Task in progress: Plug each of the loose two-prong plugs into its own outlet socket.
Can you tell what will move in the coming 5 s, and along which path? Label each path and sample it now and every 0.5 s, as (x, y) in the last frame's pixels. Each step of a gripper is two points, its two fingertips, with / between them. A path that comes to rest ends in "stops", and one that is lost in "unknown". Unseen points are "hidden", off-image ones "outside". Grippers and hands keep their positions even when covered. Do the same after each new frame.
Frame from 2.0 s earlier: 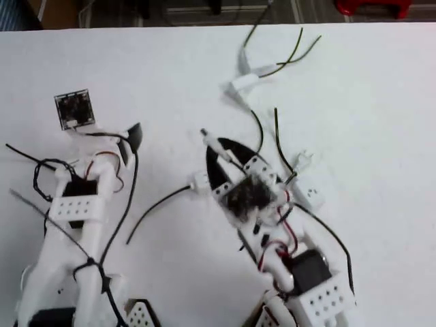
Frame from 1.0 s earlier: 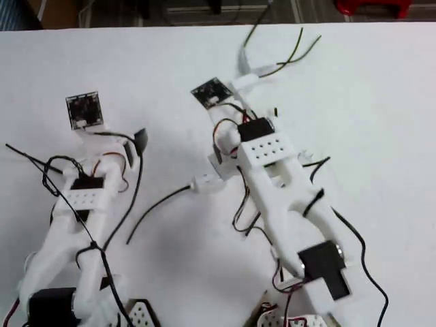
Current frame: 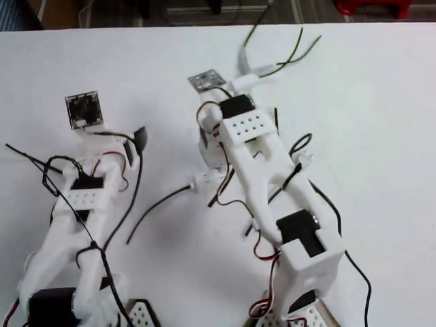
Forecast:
right gripper: (215, 171)/(227, 168) (212, 174)/(223, 171) (215, 174)/(226, 171) (209, 170)/(221, 168) (209, 172)/(221, 169) (208, 168)/(219, 165) (209, 168)/(221, 165) (209, 169)/(221, 166) (210, 171)/(222, 168) (209, 170)/(222, 168) (207, 164)/(224, 161)

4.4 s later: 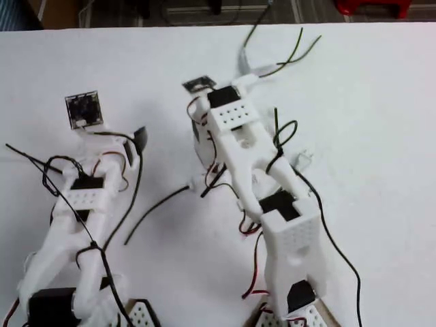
white two-prong plug with black cord: (216, 173) (216, 172) (216, 171) (216, 170) (216, 170) hidden hidden hidden hidden hidden (209, 91)
white outlet socket with black cord: (206, 179) (206, 179) (207, 179) (208, 179) (208, 179) hidden hidden hidden hidden hidden (199, 106)
left gripper: (144, 127)/(120, 136) (145, 126)/(120, 136) (145, 126)/(121, 135) (151, 130)/(127, 137) (176, 152)/(153, 149) (191, 170)/(171, 161) (206, 187)/(188, 172) (213, 196)/(199, 181) (210, 169)/(199, 157) (205, 112)/(195, 103) (202, 107)/(191, 96)
right gripper: (210, 172)/(222, 169) (207, 165)/(223, 163) (205, 159)/(225, 156) (217, 150)/(240, 148) (278, 136)/(301, 137) (296, 148)/(319, 150) (315, 159)/(337, 162) (318, 171)/(340, 175) (315, 177)/(337, 181) (316, 179)/(338, 184) (318, 181)/(340, 186)

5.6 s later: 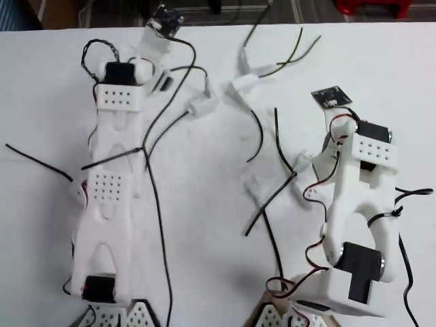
white outlet socket with black cord: (308, 191) (308, 191) (308, 191) (308, 191) (308, 191) (311, 181) hidden (194, 194) (190, 202) (192, 206) (185, 214)
white two-prong plug with black cord: (301, 163) (301, 163) (301, 163) (300, 166) (293, 176) (304, 157) hidden (305, 131) stops
left gripper: (168, 87)/(153, 80) (102, 77)/(83, 77) (31, 99)/(5, 102) (62, 161)/(34, 162) (79, 189)/(58, 189) (92, 207)/(75, 207) (98, 214)/(84, 215) (94, 215)/(81, 216) stops
right gripper: (318, 181)/(340, 186) (318, 181)/(340, 186) (318, 181)/(340, 186) (296, 181)/(324, 185) (292, 196)/(319, 192) (300, 188)/(321, 181) (280, 174)/(299, 166) (217, 194)/(233, 182) (184, 213)/(198, 198) (185, 213)/(200, 200) (178, 220)/(193, 207)

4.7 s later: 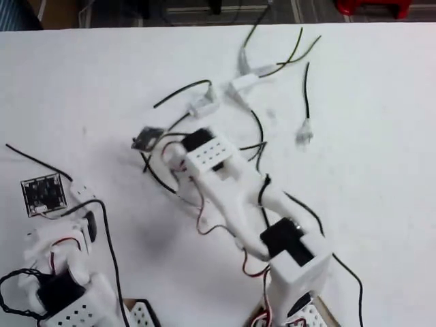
white outlet socket with black cord: (195, 206) (179, 219) (171, 232) (197, 210) hidden hidden (178, 196) stops
white two-prong plug with black cord: (305, 131) (305, 131) (305, 131) (305, 131) (305, 131) (305, 131) (305, 131) (305, 131) (305, 128) (305, 123) (306, 117)
right gripper: (188, 210)/(203, 198) (171, 227)/(186, 213) (164, 245)/(180, 231) (189, 221)/(206, 210) (188, 211)/(207, 199) (165, 216)/(188, 201) (198, 189)/(222, 177) (271, 175)/(294, 166) (303, 164)/(325, 159) (303, 143)/(323, 140) (303, 126)/(323, 125)

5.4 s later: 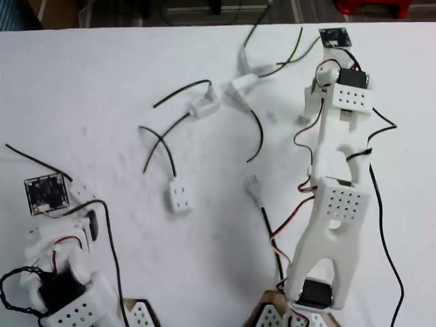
white two-prong plug with black cord: (308, 114) (286, 114) hidden hidden hidden hidden hidden (151, 193) (151, 193) (151, 193) (147, 192)
left gripper: (94, 215)/(81, 216) (94, 215)/(81, 216) (91, 215)/(78, 217) (88, 216)/(76, 217) (73, 220)/(61, 223) (32, 232)/(21, 240) (29, 236)/(18, 244) (72, 204)/(59, 210) (109, 188)/(78, 189) (150, 190)/(116, 195) (155, 201)/(123, 205)
right gripper: (306, 116)/(323, 116) (285, 119)/(298, 114) (266, 120)/(278, 115) (247, 122)/(259, 116) (208, 142)/(219, 135) (133, 205)/(144, 192) (114, 221)/(129, 201) (178, 143)/(195, 125) (281, 163)/(301, 150) (294, 187)/(313, 172) (291, 192)/(310, 177)

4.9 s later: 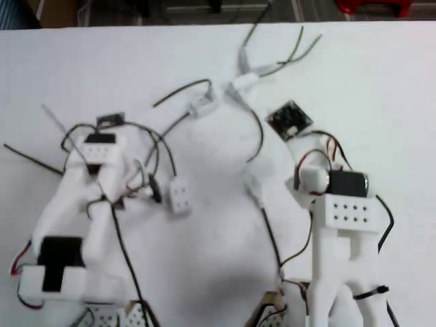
white outlet socket with black cord: (178, 196) (178, 196) (178, 196) (178, 196) (178, 196) (178, 196) (188, 194) stops
white two-prong plug with black cord: (149, 193) (140, 191) (140, 187) (142, 185) (145, 186) (147, 186) (156, 184) (140, 183) (121, 180) stops
left gripper: (159, 201)/(123, 206) (140, 201)/(127, 202) (141, 192)/(128, 193) (143, 187)/(131, 187) (150, 184)/(138, 183) (154, 183)/(142, 183) (171, 186)/(147, 183) (152, 184)/(126, 184) (117, 174)/(92, 178) (122, 168)/(95, 173) (136, 176)/(109, 179)
right gripper: (291, 192)/(310, 177) (291, 192)/(310, 177) (290, 193)/(309, 178) (287, 195)/(307, 180) (287, 195)/(307, 180) (287, 195)/(307, 180) (287, 198)/(306, 183) (287, 198)/(306, 183) (282, 198)/(301, 183) (275, 204)/(293, 188) (275, 204)/(293, 188)

